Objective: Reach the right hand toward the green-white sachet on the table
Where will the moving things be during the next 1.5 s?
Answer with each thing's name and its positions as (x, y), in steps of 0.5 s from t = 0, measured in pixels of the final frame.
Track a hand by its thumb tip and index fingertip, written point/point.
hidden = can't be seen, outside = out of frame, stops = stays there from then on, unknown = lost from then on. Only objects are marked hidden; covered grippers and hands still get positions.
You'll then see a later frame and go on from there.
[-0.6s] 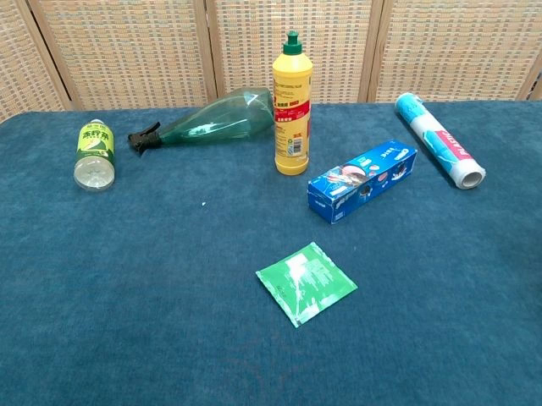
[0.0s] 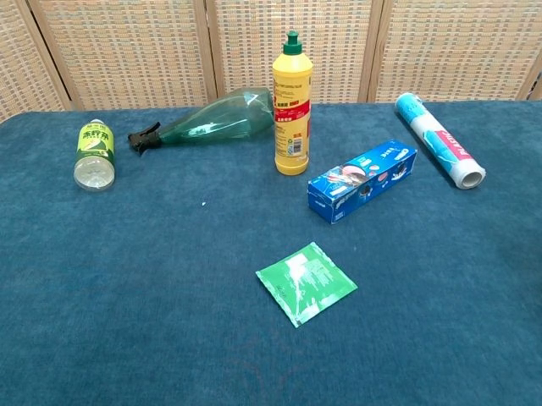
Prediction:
white and black robot hand: outside outside (489, 225)/(450, 116) (390, 290)/(340, 220)

